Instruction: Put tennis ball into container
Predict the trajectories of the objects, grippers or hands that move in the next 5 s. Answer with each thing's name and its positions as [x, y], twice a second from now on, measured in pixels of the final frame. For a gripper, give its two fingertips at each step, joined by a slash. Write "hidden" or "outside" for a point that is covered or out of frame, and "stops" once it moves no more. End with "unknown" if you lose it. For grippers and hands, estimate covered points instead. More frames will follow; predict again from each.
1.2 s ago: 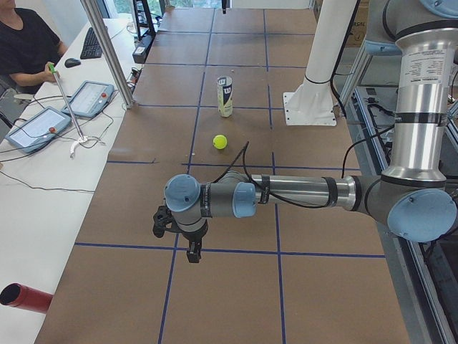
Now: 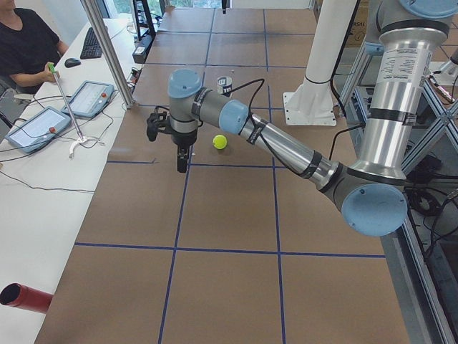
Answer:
yellow tennis ball: [220, 142] [220, 142] [220, 142] [220, 142] [220, 142] [220, 142] [220, 142] [219, 138] [216, 111] [215, 85] [223, 66]
robot's left gripper: [182, 173]/[185, 152] [201, 136]/[201, 118] [205, 130]/[206, 115] [211, 137]/[213, 124] [215, 144]/[216, 131] [218, 148]/[219, 134] [219, 150]/[220, 136] [219, 144]/[220, 134] [212, 120]/[213, 111] [213, 90]/[214, 81] [224, 71]/[223, 63]

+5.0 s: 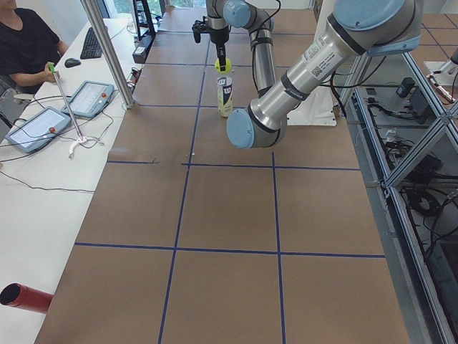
yellow tennis ball: [223, 66] [224, 69] [224, 72] [224, 74] [224, 78] [225, 83] stops
robot's left gripper: [223, 72]/[222, 63] [227, 73]/[225, 65] [225, 77]/[223, 69] [224, 80]/[223, 72] [226, 81]/[224, 68] [225, 84]/[225, 70] [193, 116]/[198, 101] [186, 190]/[193, 170] [195, 242]/[201, 217] [196, 254]/[201, 229] [196, 253]/[201, 228]

